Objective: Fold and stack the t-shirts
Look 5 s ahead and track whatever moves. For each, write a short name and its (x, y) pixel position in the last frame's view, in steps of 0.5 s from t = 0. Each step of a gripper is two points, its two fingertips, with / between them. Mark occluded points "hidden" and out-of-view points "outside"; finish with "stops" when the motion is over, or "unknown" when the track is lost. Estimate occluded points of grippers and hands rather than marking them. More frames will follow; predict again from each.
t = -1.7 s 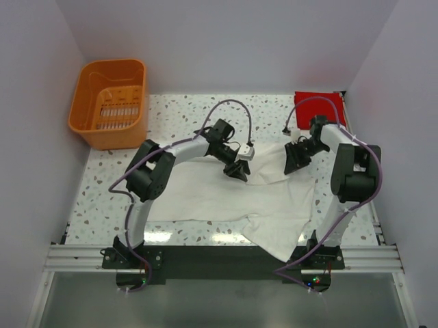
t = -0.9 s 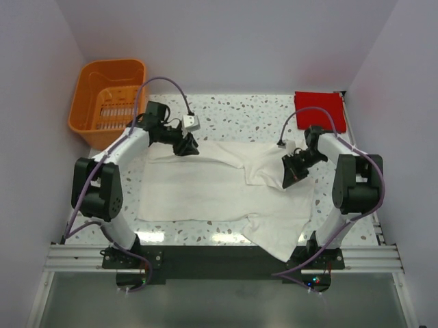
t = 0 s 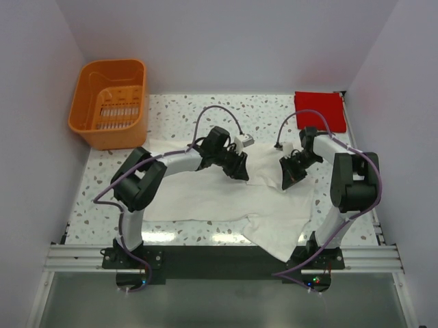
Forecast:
robot's left gripper: (246, 176)/(249, 179) (247, 182)/(250, 184) (246, 182)/(249, 183) (245, 180)/(249, 182) (247, 180)/(248, 181) (248, 179)/(251, 183) (251, 181)/(254, 186) (251, 180)/(252, 183) (251, 181)/(251, 181) (252, 181)/(252, 181) (249, 179)/(249, 179)

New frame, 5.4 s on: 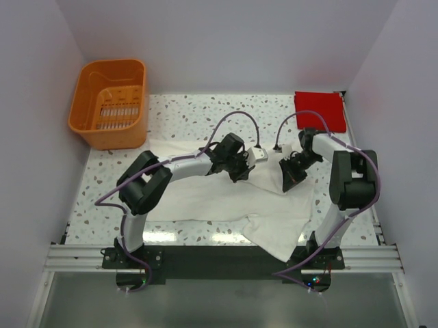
white t-shirt: (232, 188) (232, 188) (232, 188) (232, 188) (232, 188) (232, 188) (232, 188) (232, 188) (232, 188) (234, 176) (236, 167)
robot's left gripper: (248, 178)/(248, 178) (247, 179)/(247, 179) (246, 179)/(247, 181) (188, 140)/(192, 147) (159, 153)/(162, 161) (158, 154)/(159, 157) (156, 159)/(156, 159) (154, 151)/(156, 157) (160, 151)/(163, 153) (163, 142)/(164, 143) (165, 134)/(170, 138)
robot's right gripper: (284, 191)/(284, 191) (283, 191)/(283, 191) (281, 194)/(285, 193) (281, 163)/(286, 160) (281, 156)/(287, 154) (283, 156)/(288, 154) (285, 157)/(290, 154) (287, 157)/(291, 155) (294, 156)/(296, 154) (298, 145)/(300, 144) (296, 134)/(301, 132)

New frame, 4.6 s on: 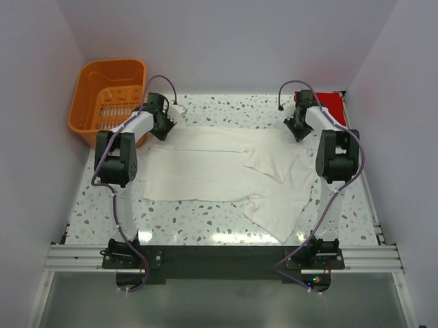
robot's left gripper: (164, 138)/(165, 139) (166, 133)/(174, 140) (162, 129)/(171, 142) (161, 172)/(168, 183) (159, 172)/(167, 182) (157, 169)/(166, 180) (155, 177)/(157, 185) (150, 190)/(149, 199) (148, 196)/(148, 200) (148, 198)/(148, 198) (148, 201)/(148, 201)
robot's right gripper: (298, 141)/(300, 139) (293, 133)/(302, 128) (295, 154)/(303, 142) (299, 216)/(302, 205) (292, 222)/(293, 210) (289, 221)/(289, 216) (286, 214)/(286, 214) (291, 206)/(291, 205) (292, 205)/(292, 205) (295, 208)/(295, 208) (297, 210)/(297, 210)

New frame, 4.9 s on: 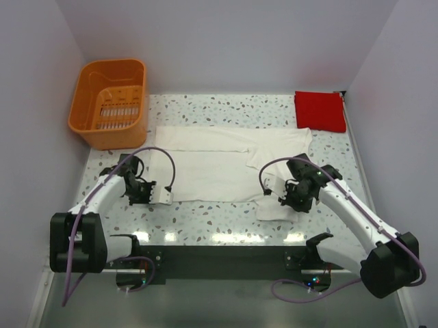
white t-shirt: (236, 167) (236, 169) (236, 169) (236, 169) (237, 166) (234, 159) (233, 156) stops
robot's left gripper: (148, 200)/(148, 200) (149, 196)/(148, 199) (150, 198)/(149, 205) (149, 202)/(149, 202) (150, 179)/(150, 179) (152, 165)/(152, 165) (152, 155)/(152, 155) (152, 151)/(152, 151) (158, 150)/(158, 150) (153, 144)/(156, 151) (152, 155)/(160, 166)
robot's right gripper: (297, 210)/(297, 210) (298, 209)/(298, 209) (298, 209)/(298, 209) (299, 210)/(299, 210) (303, 189)/(303, 189) (299, 163)/(299, 162) (295, 145)/(295, 145) (297, 144)/(297, 143) (297, 144)/(297, 144) (297, 149)/(301, 138) (312, 168)/(320, 164)

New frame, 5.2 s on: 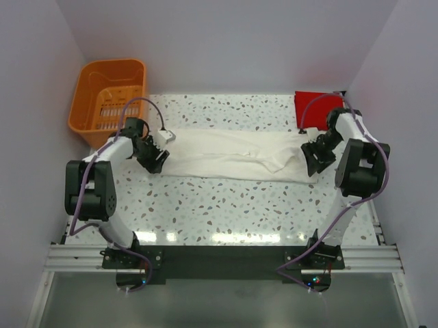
white t-shirt: (235, 154) (235, 154) (234, 159) (233, 167) (233, 171) stops
robot's left gripper: (153, 162)/(161, 171) (151, 169)/(159, 174) (152, 171)/(152, 171) (148, 189)/(148, 189) (195, 155)/(198, 167) (262, 174)/(258, 185) (274, 182)/(271, 189) (273, 185)/(272, 187) (263, 177)/(263, 177) (265, 175)/(262, 181) (268, 177)/(264, 183)
robot's right gripper: (309, 175)/(317, 173) (310, 179)/(315, 177) (314, 179)/(314, 179) (317, 191)/(318, 191) (308, 177)/(314, 175) (300, 177)/(306, 177) (299, 177)/(305, 177) (301, 184)/(306, 185) (302, 186)/(308, 186) (296, 177)/(304, 178) (294, 174)/(302, 176)

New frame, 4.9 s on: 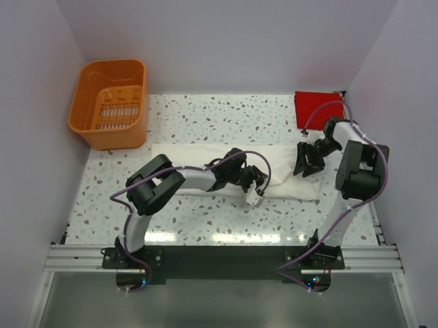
robot's left gripper: (268, 177)/(264, 182) (270, 178)/(265, 185) (268, 183)/(268, 183) (262, 168)/(262, 169) (271, 176)/(268, 183) (271, 182)/(267, 188) (269, 184)/(269, 185) (262, 184)/(262, 185) (261, 181)/(261, 182) stops
robot's right gripper: (294, 174)/(302, 176) (291, 173)/(299, 175) (293, 172)/(301, 173) (298, 164)/(306, 161) (298, 172)/(306, 167) (299, 177)/(305, 174) (300, 180)/(307, 177) (302, 181)/(309, 178) (298, 176)/(305, 174) (294, 173)/(299, 173) (294, 174)/(297, 174)

